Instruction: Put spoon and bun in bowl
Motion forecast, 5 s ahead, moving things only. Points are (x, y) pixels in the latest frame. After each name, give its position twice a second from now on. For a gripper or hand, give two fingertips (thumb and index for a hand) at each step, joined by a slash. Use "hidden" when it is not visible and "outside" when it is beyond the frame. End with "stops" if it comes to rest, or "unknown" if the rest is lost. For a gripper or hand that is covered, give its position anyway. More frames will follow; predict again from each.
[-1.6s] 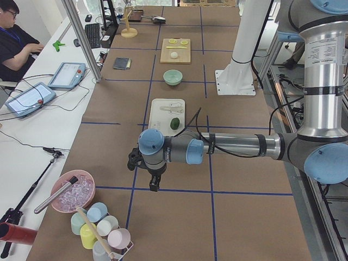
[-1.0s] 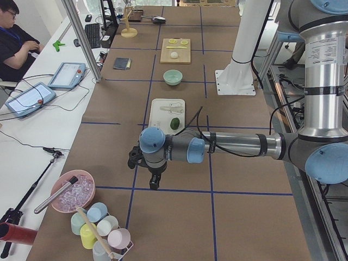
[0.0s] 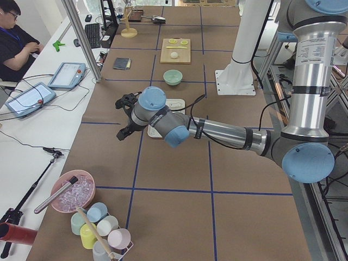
white spoon: (172, 109) (172, 109) (172, 109) (172, 109) (172, 109) (172, 108) (172, 103) (170, 89) (169, 82) (169, 77) (170, 78)
robot's left gripper: (123, 139)/(138, 128) (128, 115)/(141, 105) (149, 106)/(157, 95) (161, 109)/(166, 99) (164, 112)/(167, 105) (165, 111)/(166, 107) (165, 106)/(165, 104) (163, 91)/(163, 89) (162, 81)/(161, 80) (164, 81)/(164, 79) (166, 79)/(166, 78)

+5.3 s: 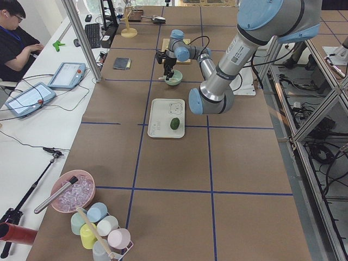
robot's left gripper: (167, 80)/(165, 76) (167, 81)/(168, 73) (153, 85)/(159, 77) (128, 112)/(139, 103) (127, 161)/(138, 147) (145, 187)/(153, 169) (148, 189)/(155, 170) (147, 187)/(154, 169) stops
robot's right gripper: (169, 7)/(168, 3) (168, 7)/(167, 3) (166, 14)/(163, 10) (167, 27)/(165, 23) (170, 40)/(168, 35) (175, 47)/(173, 41) (176, 53)/(175, 47) (175, 57)/(173, 52) (175, 57)/(174, 52) (175, 55)/(174, 54) (174, 57)/(174, 56)

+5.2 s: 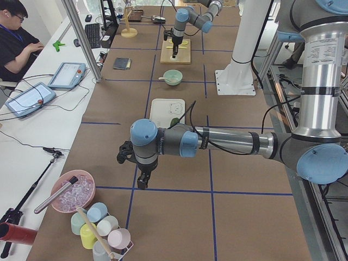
white bun: (174, 56) (175, 69) (175, 75) (176, 78) stops
person's hand: (40, 44)/(43, 47) (31, 29)/(37, 27) (24, 24)/(27, 20) (21, 22)/(23, 18) (24, 25)/(29, 23) (28, 28)/(34, 28) (30, 29)/(37, 30) (29, 28)/(36, 29) (24, 30)/(29, 30) (14, 34)/(15, 32) (7, 37)/(4, 34)
robot's right gripper: (174, 59)/(174, 58) (175, 70)/(175, 70) (176, 76)/(176, 75) (170, 73)/(171, 66) (163, 51)/(163, 44) (162, 25)/(160, 19) (173, 10)/(173, 4) (181, 5)/outside (183, 5)/outside stops

